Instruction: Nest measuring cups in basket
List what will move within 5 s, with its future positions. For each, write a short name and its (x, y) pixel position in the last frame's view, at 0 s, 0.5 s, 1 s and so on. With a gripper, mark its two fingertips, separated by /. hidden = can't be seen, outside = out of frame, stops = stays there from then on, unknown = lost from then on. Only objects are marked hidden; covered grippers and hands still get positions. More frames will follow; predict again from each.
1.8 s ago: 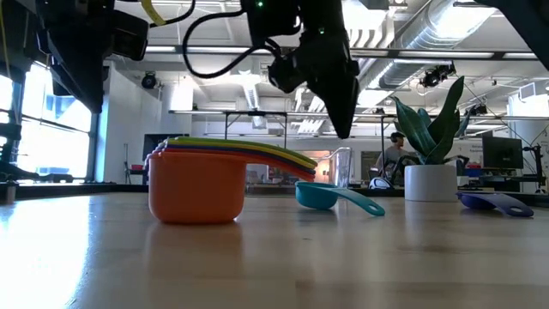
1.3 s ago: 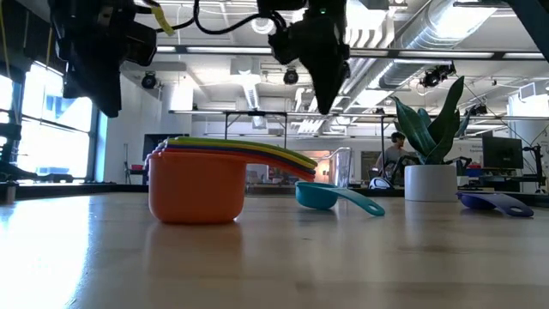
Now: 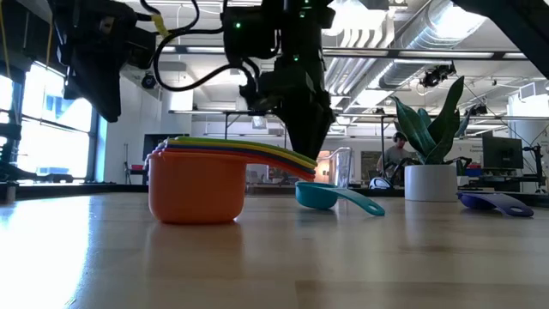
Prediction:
teal measuring cup: (331, 197) (331, 197) (331, 197) (309, 154) (282, 111) (256, 112) (230, 113) (229, 142) (225, 153) stops
robot's right gripper: (305, 168)/(310, 169) (300, 185)/(306, 184) (307, 199)/(311, 198) (322, 179)/(322, 179) (252, 86)/(252, 86) (208, 69)/(208, 69) (206, 97)/(206, 97) (213, 113)/(213, 115) (218, 111)/(219, 115) (270, 139)/(272, 141) (286, 160)/(288, 161)

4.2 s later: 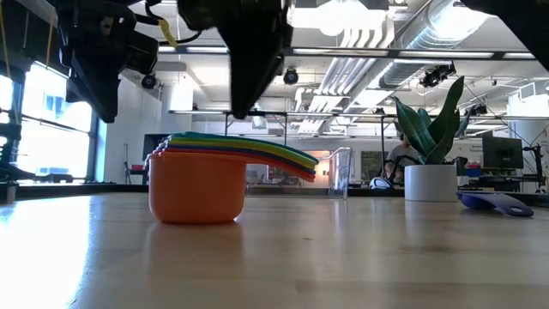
robot's left gripper: (112, 121)/(114, 116) (112, 121)/(114, 116) (113, 121)/(114, 116) (113, 121)/(114, 116) (112, 121)/(114, 116) (123, 118)/(124, 113) (142, 112)/(145, 106) (149, 114)/(152, 109) stops
robot's right gripper: (239, 116)/(242, 118) (280, 156)/(282, 157) (290, 158)/(292, 160) (319, 144)/(321, 143) (340, 120)/(341, 119) (419, 111)/(422, 110) (451, 132)/(457, 132) (465, 170)/(476, 170) (450, 180)/(460, 179) (460, 200)/(471, 197) (465, 206)/(466, 206)

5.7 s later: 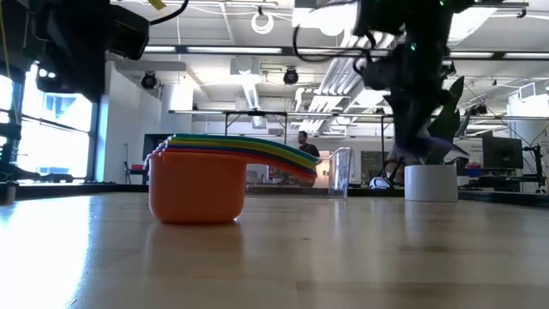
teal measuring cup: (225, 153) (225, 153) (225, 153) (226, 153) (274, 151) (315, 150) (326, 151) stops
purple measuring cup: (425, 149) (376, 79) (379, 59) (384, 61) (390, 63) (391, 58) (367, 38) (342, 66) (338, 90) (337, 114) (329, 131)
stack of nested multicoloured measuring cups with orange outer cup: (212, 177) (212, 177) (212, 177) (214, 177) (262, 177) (303, 177) (313, 178) stops
robot's left gripper: (100, 100)/(103, 92) (87, 131)/(89, 124) (122, 172)/(127, 167) (142, 188)/(148, 182) (187, 178)/(194, 171) (225, 179)/(232, 171) (204, 169)/(210, 162) (168, 136)/(173, 129) (173, 136)/(179, 130) stops
robot's right gripper: (400, 148)/(401, 148) (351, 77)/(351, 77) (351, 56)/(351, 56) (356, 58)/(356, 58) (365, 62)/(365, 62) (367, 61)/(367, 61) (332, 25)/(332, 26) (302, 52)/(302, 52) (308, 89)/(308, 89) (308, 105)/(308, 105) (307, 102)/(304, 110)

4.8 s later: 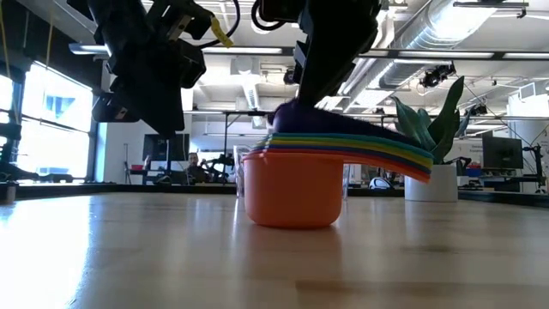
purple measuring cup: (330, 125) (328, 140) (328, 142) (328, 142) (328, 142) (329, 142) stops
robot's left gripper: (174, 136)/(180, 130) (174, 136)/(179, 130) (172, 136)/(177, 130) (172, 136)/(177, 130) (172, 136)/(177, 129) (172, 136)/(177, 129) (171, 137)/(176, 130) (159, 130)/(162, 123) (151, 74)/(151, 65) (127, 55)/(124, 45) (119, 41)/(113, 32)
robot's right gripper: (307, 103)/(305, 109) (294, 82)/(294, 91) (354, 148)/(356, 151) (361, 147)/(363, 150) (363, 136)/(366, 142) (360, 151)/(363, 154) (373, 160)/(377, 164) (374, 157)/(377, 162) (373, 124)/(379, 130) (371, 114)/(377, 120) (374, 111)/(381, 118)

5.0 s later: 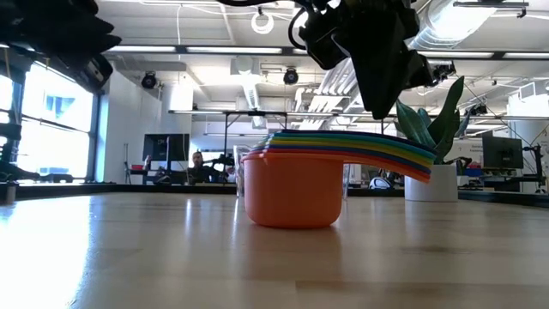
robot's left gripper: (119, 41)/(113, 32) (109, 32)/(102, 24) (106, 27)/(99, 19) (111, 60)/(105, 54) (118, 68)/(114, 63) (121, 53)/(115, 47) (107, 48)/(98, 41) stops
robot's right gripper: (374, 111)/(381, 118) (370, 92)/(377, 101) (318, 39)/(326, 51) outside/(301, 8) outside outside outside outside/(299, 5) outside (340, 36)/(342, 43) (360, 89)/(362, 111)

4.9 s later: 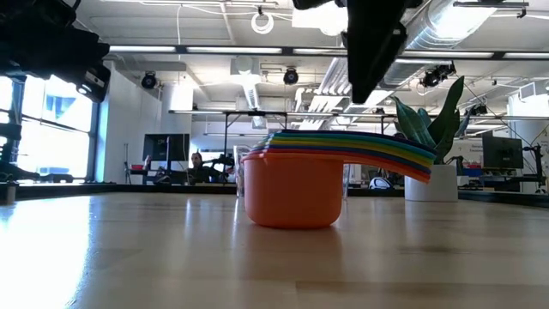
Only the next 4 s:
teal measuring cup: (326, 151) (326, 151) (326, 151) (325, 151) (316, 151) (313, 151) (312, 152) (293, 150) (268, 132)
purple measuring cup: (333, 142) (333, 142) (333, 142) (331, 142) (321, 142) (318, 143) (317, 144) (297, 143) (270, 127)
stack of nested multicoloured measuring cups with orange outer cup: (313, 178) (313, 178) (313, 178) (311, 178) (302, 178) (299, 178) (299, 177) (284, 174) (262, 151)
robot's right gripper: (357, 82)/(359, 101) (362, 128)/(364, 151) (347, 163)/(354, 174) (352, 178)/(357, 183) (357, 179)/(361, 183) (360, 178)/(366, 183) (356, 178)/(363, 183) (321, 174)/(335, 179) (281, 154)/(296, 161)

